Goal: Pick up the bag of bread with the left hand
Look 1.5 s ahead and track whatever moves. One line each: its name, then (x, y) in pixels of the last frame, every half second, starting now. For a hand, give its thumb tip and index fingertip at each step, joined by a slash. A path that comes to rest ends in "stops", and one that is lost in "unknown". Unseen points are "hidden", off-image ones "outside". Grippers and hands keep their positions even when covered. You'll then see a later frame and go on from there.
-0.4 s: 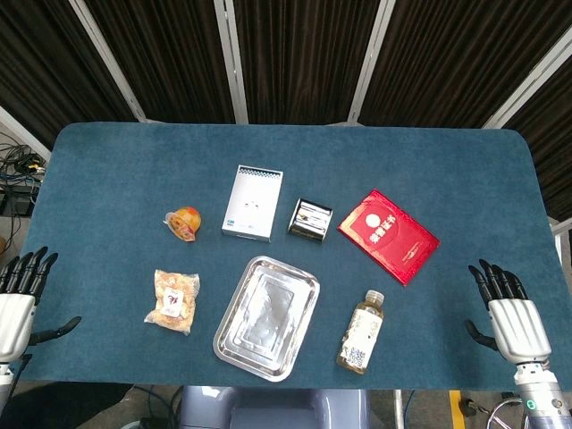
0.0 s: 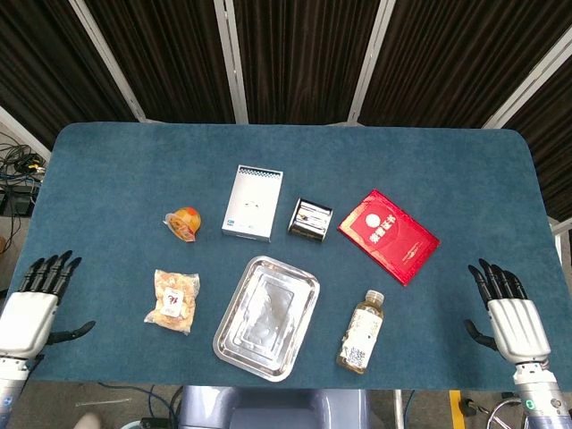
clear bag of bread: (173, 301) (173, 301) (174, 303) (202, 292)
left robot hand: (94, 323)/(80, 259) (143, 332)/(151, 272) (172, 319)/(172, 284) (198, 313)/(197, 272)

